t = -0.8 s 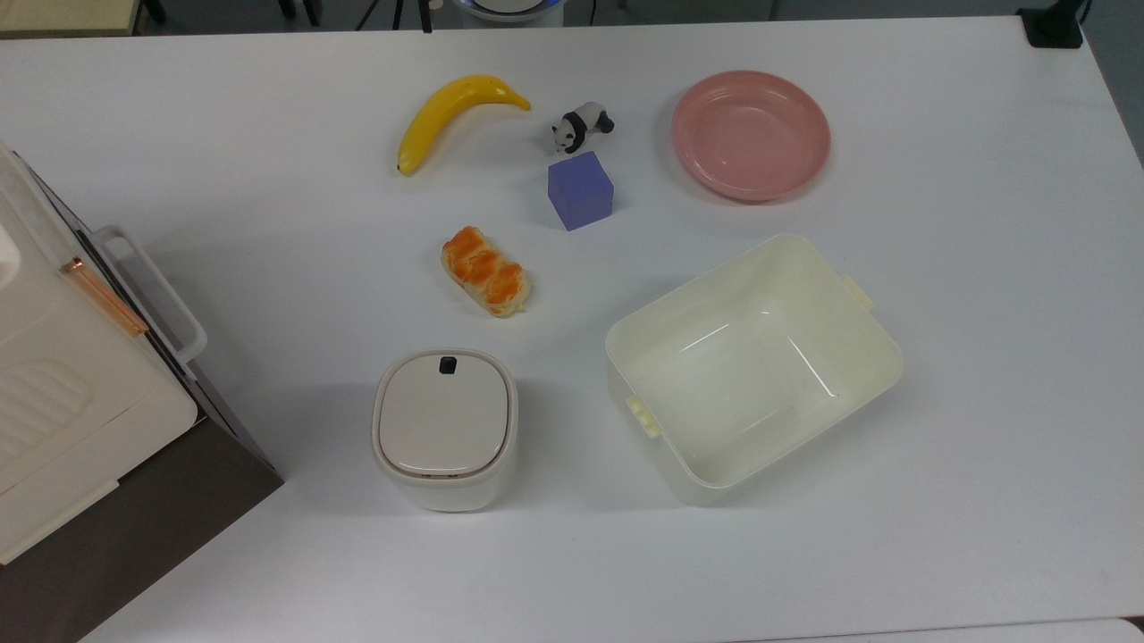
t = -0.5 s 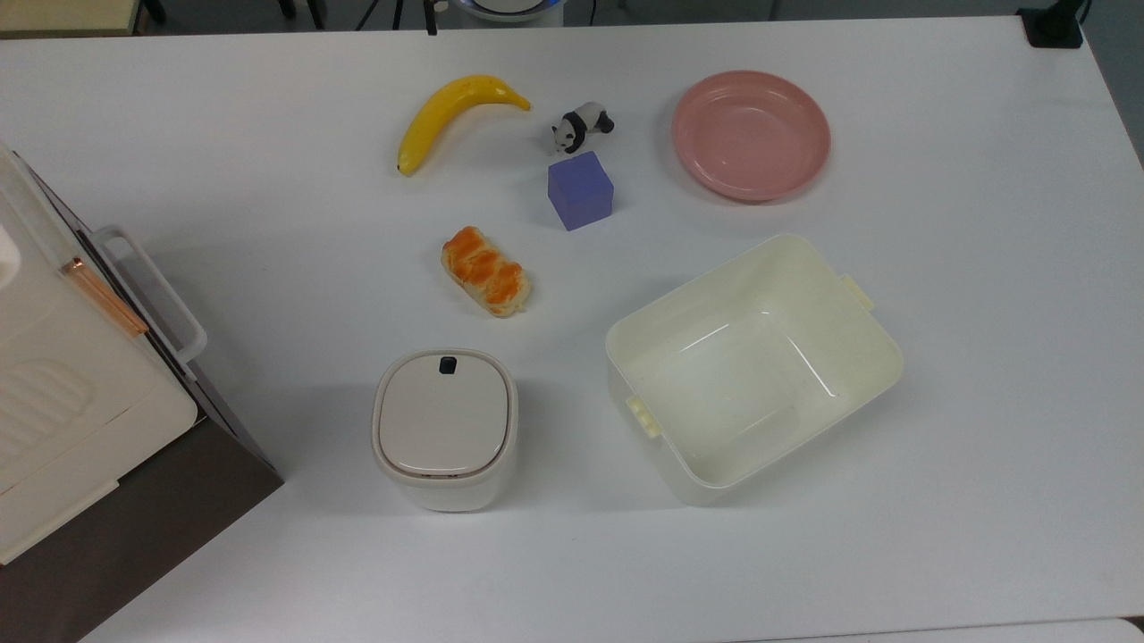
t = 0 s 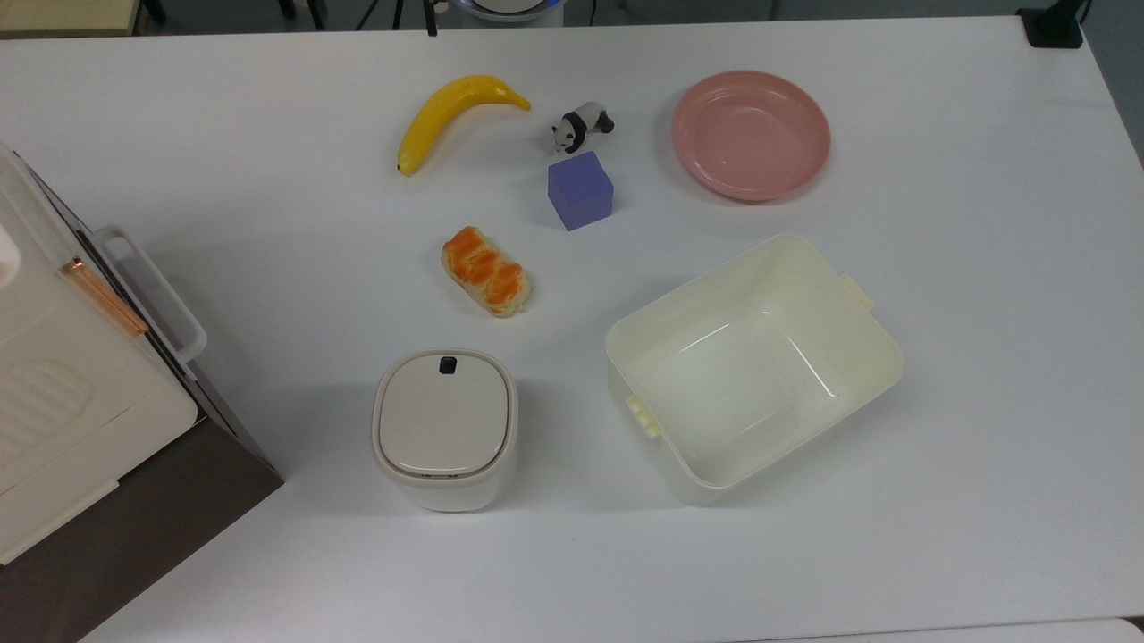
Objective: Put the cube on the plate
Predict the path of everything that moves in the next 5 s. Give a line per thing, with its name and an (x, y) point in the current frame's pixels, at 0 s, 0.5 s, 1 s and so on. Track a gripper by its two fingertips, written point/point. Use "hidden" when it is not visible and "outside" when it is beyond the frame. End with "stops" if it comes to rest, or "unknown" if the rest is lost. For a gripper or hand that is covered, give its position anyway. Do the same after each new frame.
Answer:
purple cube: (579, 191) (579, 191) (579, 191) (579, 191) (579, 191) (580, 191) (584, 193) (680, 152) (757, 142) (781, 139) (781, 139)
gripper: (327, 25)/(428, 30) (366, 48)/(465, 49) (454, 83)/(546, 74) (514, 118)/(596, 102) (535, 135)/(611, 117) (560, 185)/(628, 165) (571, 199)/(610, 187) (666, 158)/(702, 142) (745, 120)/(784, 97) (682, 117)/(753, 98) (439, 98)/(534, 117)

